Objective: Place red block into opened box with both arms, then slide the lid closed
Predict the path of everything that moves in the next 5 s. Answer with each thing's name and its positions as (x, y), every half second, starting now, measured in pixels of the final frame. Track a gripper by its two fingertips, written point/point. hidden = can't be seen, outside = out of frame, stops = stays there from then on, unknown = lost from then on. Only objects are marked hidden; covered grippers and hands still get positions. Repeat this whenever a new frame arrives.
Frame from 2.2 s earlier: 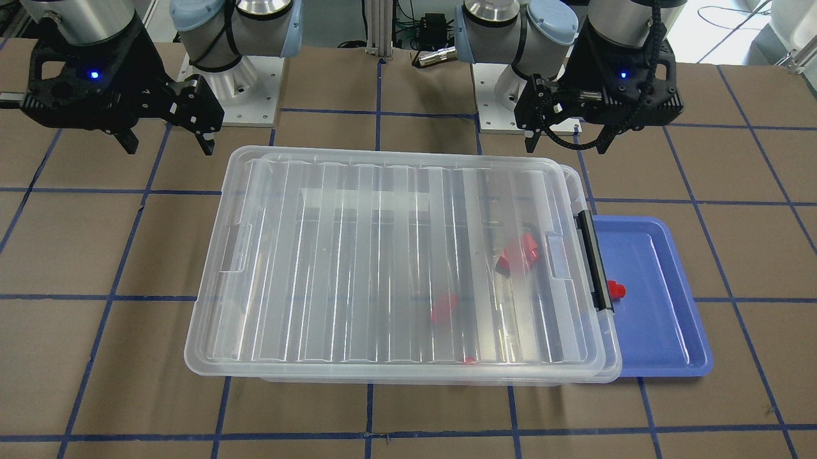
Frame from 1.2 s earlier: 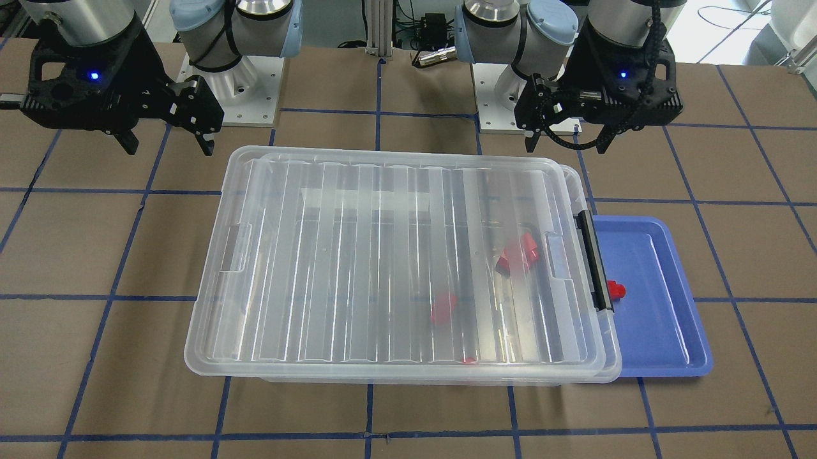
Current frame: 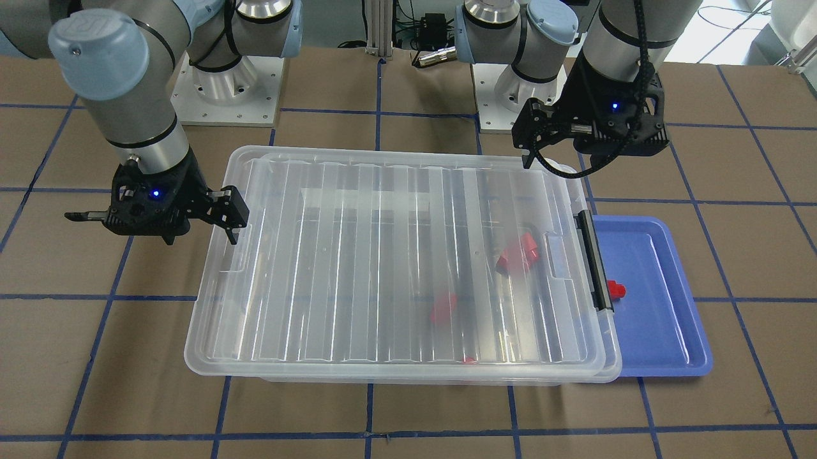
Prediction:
clear plastic lid: (397, 260) (395, 260) (385, 260) (372, 260) (345, 260) (318, 260) (296, 260) (290, 258) (284, 256) stops
robot's left gripper: (590, 166)/(528, 164) (596, 185)/(536, 181) (629, 202)/(571, 199) (669, 216)/(614, 210) (696, 249)/(644, 238) (677, 267)/(630, 262) (666, 272)/(629, 286) (680, 276)/(648, 299) (646, 262)/(633, 298) (620, 268)/(613, 306) (608, 273)/(602, 307)
robot's right gripper: (233, 238)/(174, 238) (232, 257)/(175, 257) (222, 259)/(165, 257) (200, 262)/(140, 256) (159, 265)/(99, 256) (134, 265)/(73, 255) (117, 260)/(55, 250) (118, 254)/(56, 245) (106, 249)/(42, 244) (100, 249)/(34, 243) (112, 216)/(38, 213)

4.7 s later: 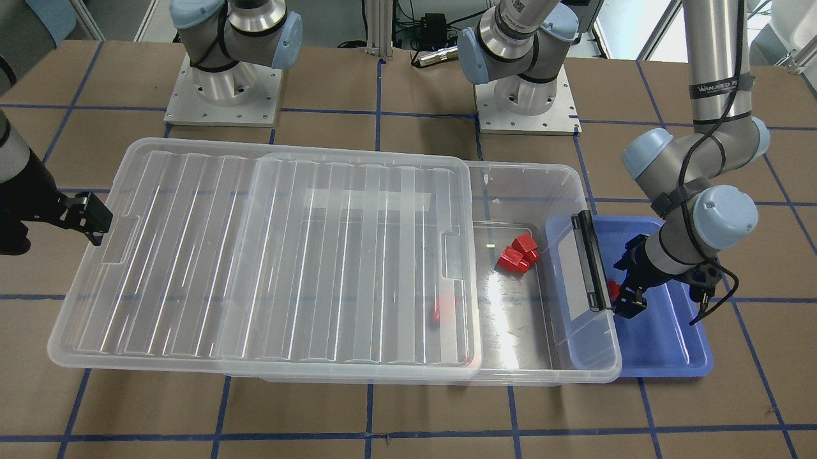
red block: (615, 291) hidden (615, 287) (616, 282) (616, 277) (605, 275) (575, 278) (545, 282) (529, 286) (523, 291) (517, 294)
robot's left gripper: (616, 270)/(610, 309) (598, 282)/(595, 301) (613, 288)/(610, 302) (658, 282)/(652, 296) (656, 258)/(642, 268) (589, 264)/(570, 270) (553, 278)/(534, 282) (539, 283)/(521, 286) (529, 282)/(512, 286) (523, 285)/(507, 289) (521, 290)/(503, 294)
robot's right gripper: (97, 239)/(27, 235) (155, 191)/(80, 188) (208, 170)/(138, 163) (211, 171)/(142, 163) (212, 170)/(143, 162) (212, 169)/(143, 162) (207, 169)/(138, 161) (205, 169)/(136, 162) (202, 170)/(134, 162) (198, 171)/(129, 163) (164, 176)/(96, 166)

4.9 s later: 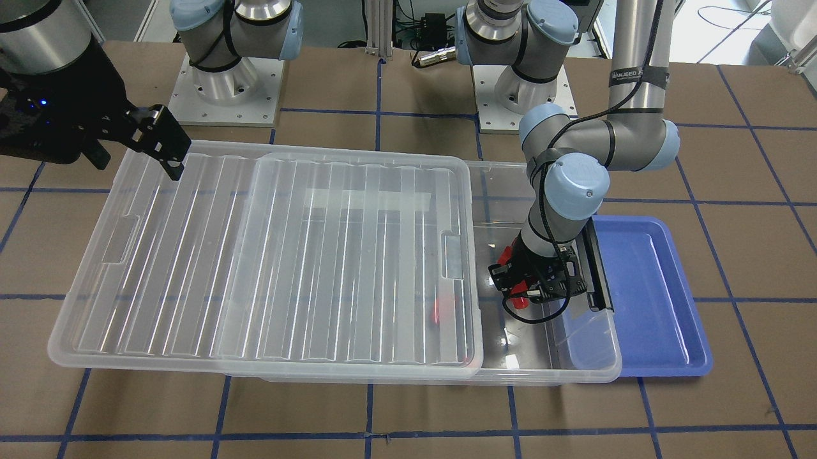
clear plastic lid: (281, 256) (281, 256) (281, 256) (281, 256) (281, 256) (289, 257) (310, 258) (349, 259) (387, 260) (391, 260) (395, 260)
robot's left gripper: (520, 289)/(503, 292) (538, 290)/(496, 297) (553, 273)/(506, 281) (585, 217)/(530, 226) (602, 186)/(542, 192) (598, 183)/(537, 185) (592, 168)/(529, 164) (590, 162)/(526, 157) stops
robot's right gripper: (175, 175)/(107, 165) (93, 178)/(24, 169) (23, 181)/outside (52, 213)/outside (73, 227)/(17, 229) (89, 227)/(35, 229) (114, 231)/(59, 235) (163, 237)/(108, 244) (202, 240)/(146, 248) (193, 235)/(132, 243) (208, 173)/(136, 180)

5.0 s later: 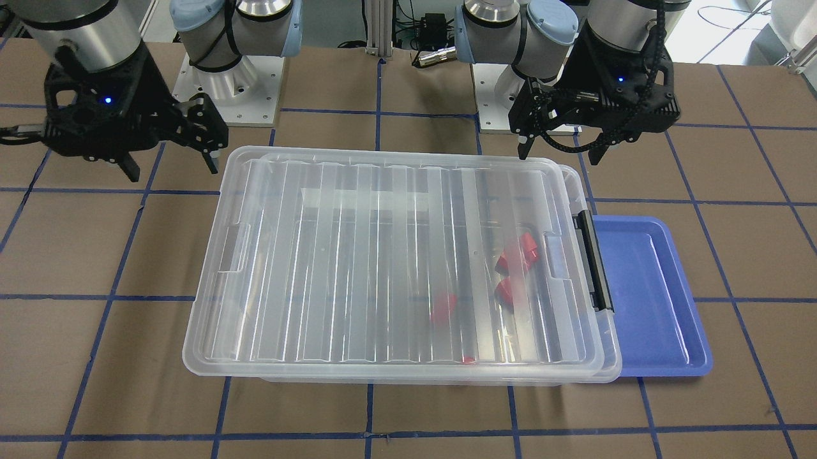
robot's right gripper: (212, 171)/(140, 178) (238, 158)/(167, 166) stops

